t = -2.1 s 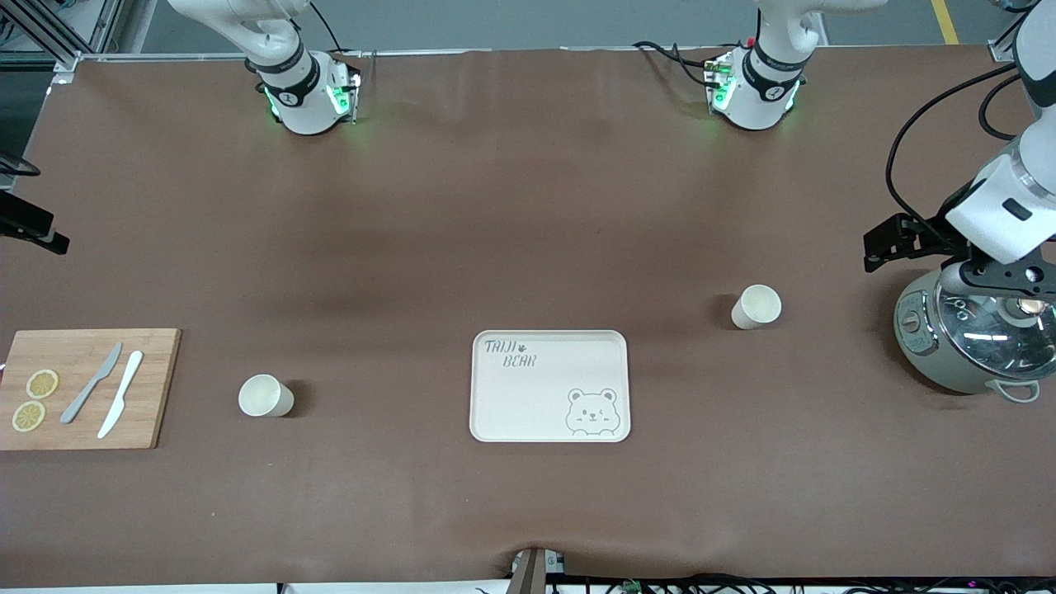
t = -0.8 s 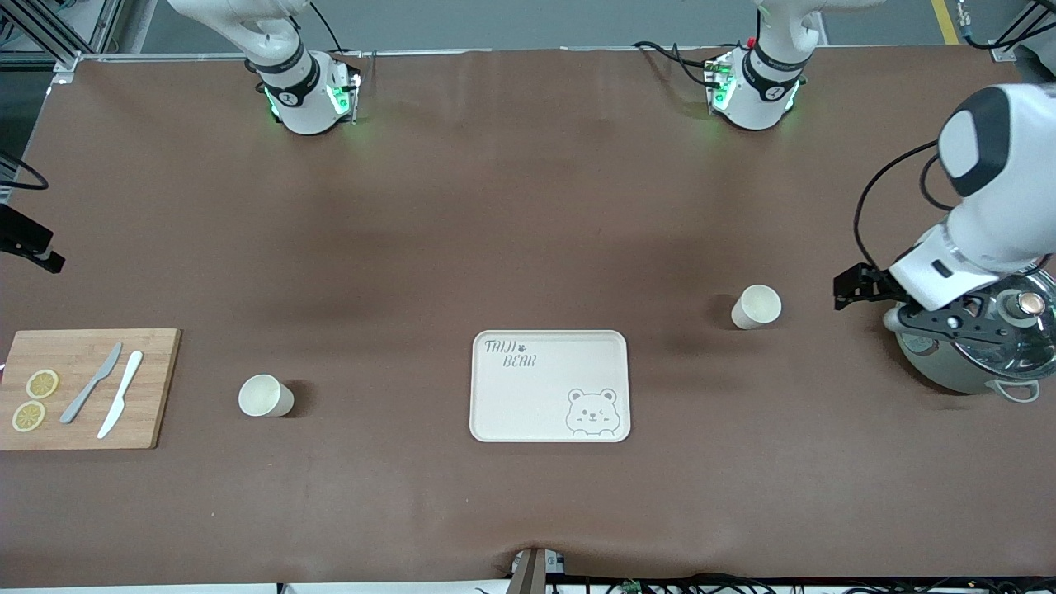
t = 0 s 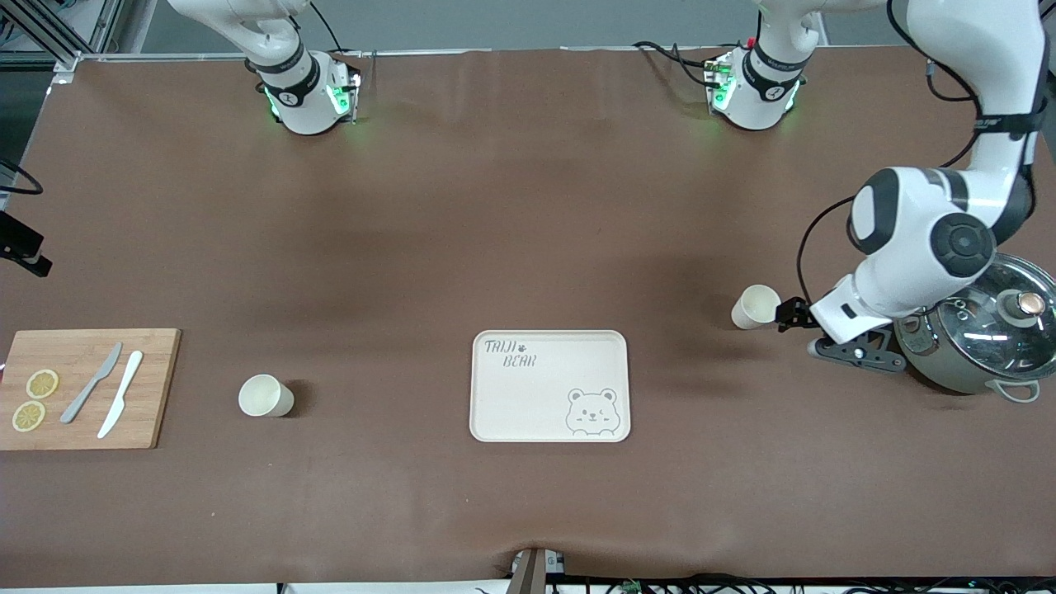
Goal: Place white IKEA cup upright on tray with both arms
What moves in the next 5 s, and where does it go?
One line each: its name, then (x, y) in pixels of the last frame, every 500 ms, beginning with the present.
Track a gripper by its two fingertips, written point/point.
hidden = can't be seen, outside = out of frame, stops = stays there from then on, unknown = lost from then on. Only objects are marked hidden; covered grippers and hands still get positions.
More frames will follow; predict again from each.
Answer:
robot's left gripper: (783, 328)/(833, 339) (747, 330)/(793, 339) (748, 330)/(794, 338) (746, 334)/(791, 342) (752, 337)/(797, 344) (758, 335)/(805, 342) (760, 318)/(806, 324) (756, 308)/(800, 315) (754, 308)/(798, 315) (768, 312)/(800, 318) (782, 318)/(785, 319)
robot's right gripper: outside/(48, 271) outside/(46, 272) outside/(38, 271) outside/(38, 271) outside/(66, 278) (60, 316)/(127, 309) (118, 358)/(177, 349) (162, 396)/(216, 385) (184, 404)/(235, 390) (193, 403)/(242, 387) (210, 409)/(257, 394)

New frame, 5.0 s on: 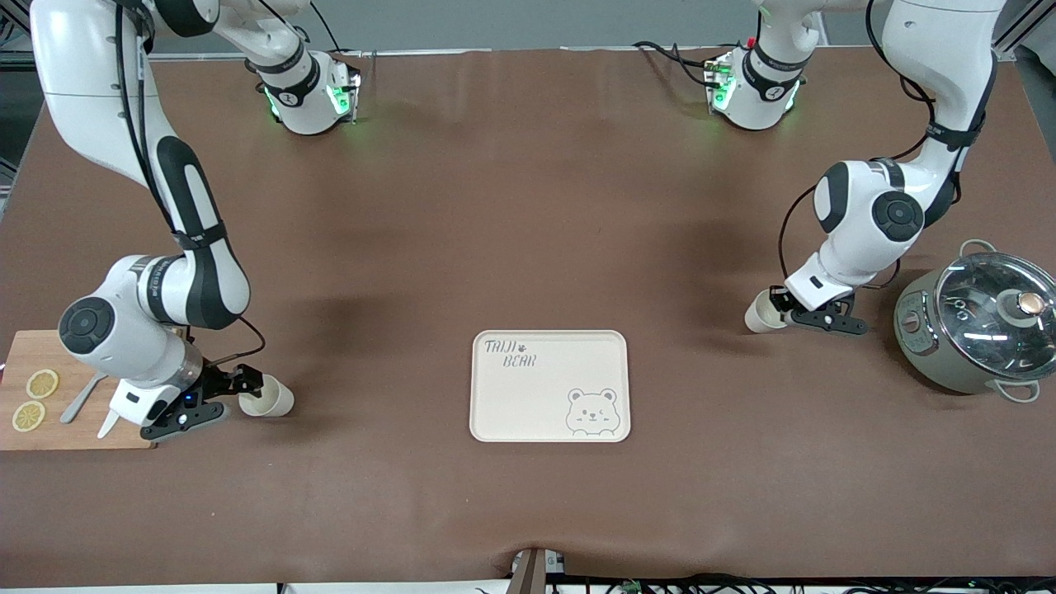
white cup: (767, 310) (754, 319) (707, 324) (667, 331) (624, 352) (596, 364) (591, 368) stops
white cup: (266, 396) (266, 396) (266, 396) (266, 396) (266, 396) (266, 396) (267, 396) (281, 396) (350, 390) (427, 384) (477, 384)
robot's left gripper: (782, 318)/(786, 319) (768, 326)/(770, 326) (723, 326)/(725, 326) (680, 332)/(682, 332) (638, 352)/(640, 352) (606, 363)/(608, 363) (604, 368)/(605, 367) (604, 368)/(606, 368) (601, 368)/(603, 367) (600, 371)/(604, 369) (585, 373)/(619, 363)
robot's right gripper: (209, 409)/(256, 393) (215, 411)/(262, 396) (223, 412)/(268, 396) (224, 412)/(269, 396) (244, 408)/(257, 404) (251, 407)/(253, 406) (251, 407)/(253, 406) (256, 406)/(258, 406) (329, 395)/(332, 395) (424, 381)/(427, 381) (471, 383)/(473, 383)

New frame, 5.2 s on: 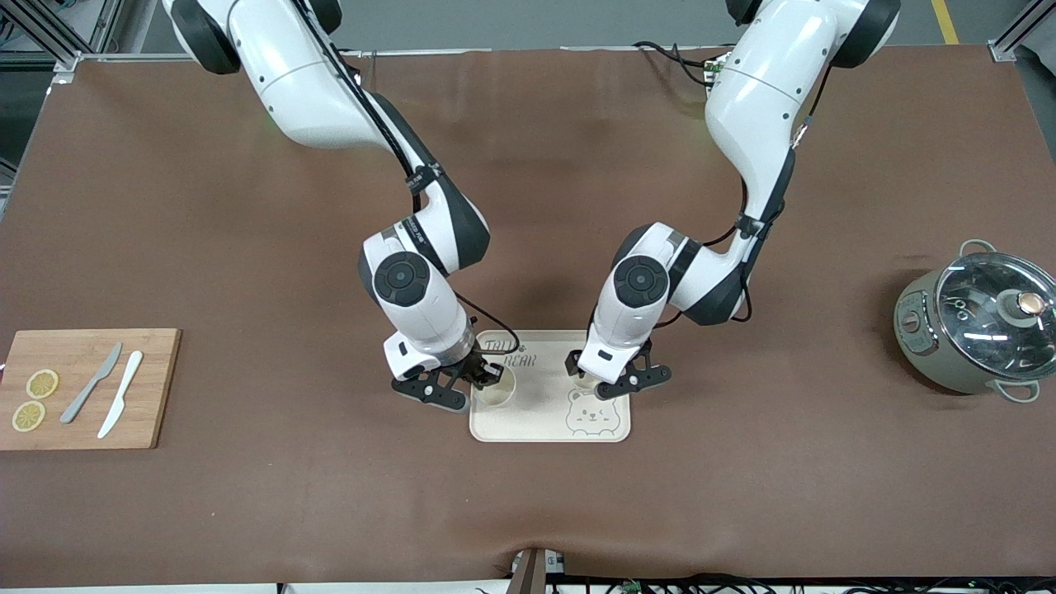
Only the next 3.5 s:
robot's left gripper: (581, 373)/(623, 361) (586, 378)/(629, 365) (663, 386)/(711, 373) (749, 408)/(797, 394) (826, 403)/(879, 389) (845, 334)/(906, 326) (856, 257)/(925, 258) (864, 243)/(934, 247)
robot's right gripper: (478, 383)/(480, 384) (486, 386)/(488, 386) (491, 385)/(493, 386) (483, 385)/(501, 389) (456, 368)/(502, 379) (318, 258)/(377, 267) (122, 218)/(183, 221) (51, 225)/(111, 230)

